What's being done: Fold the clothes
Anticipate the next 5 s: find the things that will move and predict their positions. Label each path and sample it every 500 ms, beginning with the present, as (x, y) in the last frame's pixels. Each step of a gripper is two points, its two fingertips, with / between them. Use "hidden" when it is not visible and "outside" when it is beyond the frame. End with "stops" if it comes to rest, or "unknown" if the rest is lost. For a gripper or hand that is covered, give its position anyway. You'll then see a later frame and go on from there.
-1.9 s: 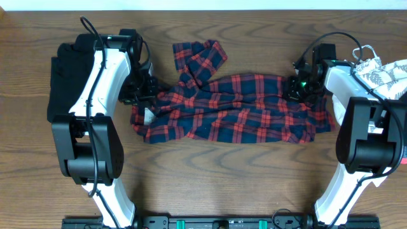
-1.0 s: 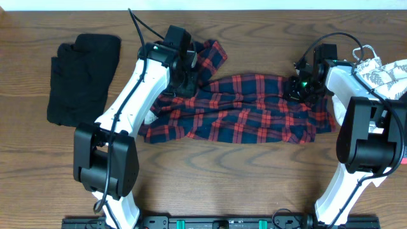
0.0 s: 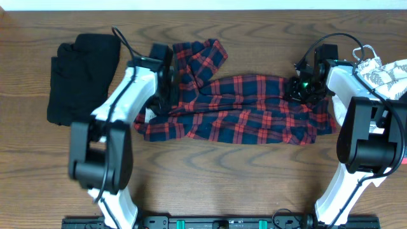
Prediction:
red and navy plaid shirt: (231, 106) (232, 106) (232, 106) (232, 106) (233, 106) (234, 107) (235, 107) (235, 107) (237, 109) (238, 111) (240, 112)
robot's left gripper: (170, 106)/(170, 106) (153, 26)/(173, 25) (166, 39)/(183, 38) (167, 54)/(183, 51) (179, 59)/(188, 56) (187, 50)/(187, 50) (199, 17)/(200, 17) (237, 29)/(238, 29) (236, 78)/(236, 79) (236, 82)/(236, 82) (241, 91)/(241, 92)
robot's right gripper: (286, 100)/(287, 100) (286, 100)/(287, 101) (286, 101)/(287, 102) (286, 102)/(287, 102) (287, 102)/(287, 102) (287, 102)/(287, 102) (287, 102)/(289, 103) (294, 76)/(304, 76) (276, 83)/(284, 77) (268, 89)/(272, 82) (262, 88)/(265, 81)

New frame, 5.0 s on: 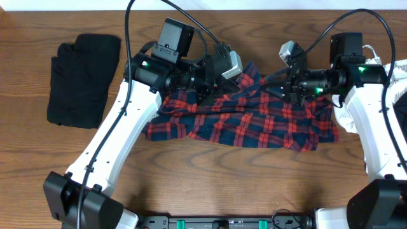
robot's left gripper: (241, 91)/(241, 92) (247, 96)/(247, 97) (229, 56)/(242, 90) (226, 56)/(240, 89) (225, 57)/(240, 90) (224, 59)/(239, 91) (224, 59)/(239, 92) (224, 59)/(239, 92) (207, 44)/(228, 74) (184, 45)/(209, 61) (174, 89)/(197, 98)
robot's right gripper: (262, 88)/(265, 81) (258, 85)/(258, 84) (269, 77)/(269, 77) (284, 78)/(284, 78) (312, 84)/(312, 84) (322, 99)/(322, 99) (323, 97)/(323, 97) (318, 96)/(328, 108) (304, 85)/(313, 91) (293, 99)/(302, 103) (296, 97)/(307, 102)

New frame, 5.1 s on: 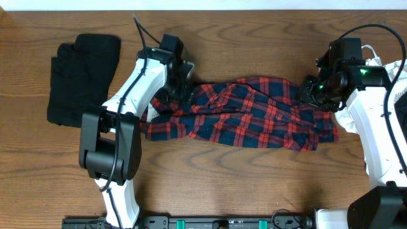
robot's left gripper: (174, 97)/(194, 104) (175, 106)/(189, 110) (169, 117)/(185, 121) (158, 109)/(178, 116) (157, 82)/(182, 90) (204, 76)/(214, 80) (210, 99)/(218, 103) (195, 103)/(203, 103) (187, 102)/(196, 102) (170, 71)/(185, 73) (195, 92)/(201, 92)
robot's right gripper: (297, 97)/(307, 102) (297, 97)/(307, 101) (297, 97)/(307, 101) (296, 98)/(307, 102) (298, 97)/(305, 99) (284, 99)/(284, 99) (283, 117)/(283, 117) (306, 115)/(306, 115) stops

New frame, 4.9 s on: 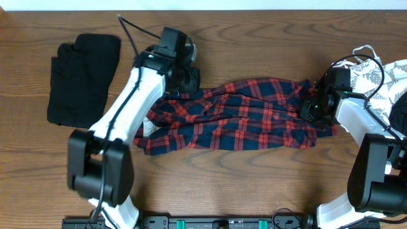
red and navy plaid shirt: (234, 118) (234, 121) (230, 125) (229, 125) (229, 125) (229, 125) (231, 124) (238, 111) (238, 106) stops
robot's left gripper: (194, 85)/(201, 85) (198, 121)/(203, 120) (173, 117)/(179, 117) (164, 106)/(170, 106) (156, 108)/(162, 107) (168, 155)/(174, 155) (176, 139)/(182, 139) (177, 112)/(182, 113) (174, 100)/(179, 101) (167, 92)/(177, 95) (167, 99)/(176, 102)
robot's right gripper: (306, 115)/(306, 115) (306, 115)/(306, 115) (306, 116)/(306, 116) (306, 116)/(306, 116) (306, 116)/(306, 116) (306, 116)/(306, 116) (306, 117)/(306, 117) (306, 117)/(306, 117) (305, 110)/(306, 110) (303, 108)/(305, 109) (327, 95)/(347, 108)

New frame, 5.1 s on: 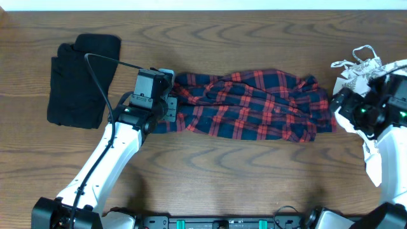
red and navy plaid shirt: (238, 106) (238, 106) (238, 106) (238, 106) (237, 106) (237, 107) (233, 107) (227, 107) stops
robot's right gripper: (331, 99)/(354, 116) (319, 115)/(340, 132) (316, 106)/(335, 122) (308, 97)/(323, 112) (307, 99)/(323, 113) (306, 106)/(322, 118) (311, 110)/(322, 117) (302, 107)/(314, 114) (301, 117)/(301, 118) (316, 112)/(316, 112) (297, 103)/(297, 103)

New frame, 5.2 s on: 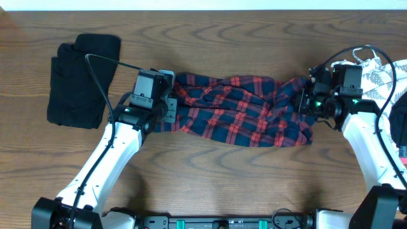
red and navy plaid shirt: (226, 109) (227, 108) (226, 107) (223, 107) (221, 107) (216, 107) (210, 106) (208, 106) (208, 107) (211, 107) (213, 107)
robot's left gripper: (166, 101)/(176, 103) (166, 101)/(176, 103) (166, 101)/(176, 103) (166, 102)/(176, 104) (166, 102)/(176, 105) (166, 102)/(176, 105) (166, 102)/(176, 105) (166, 102)/(176, 105) (166, 102)/(176, 105) (152, 100)/(162, 101) (143, 99)/(154, 98)
robot's right gripper: (294, 100)/(294, 100) (286, 91)/(286, 91) (272, 95)/(272, 95) (255, 100)/(255, 100) (249, 105)/(249, 105) (243, 104)/(243, 104) (229, 113)/(232, 113) (215, 111)/(230, 109) (211, 96)/(227, 94) (277, 98)/(288, 100) (237, 116)/(246, 117)

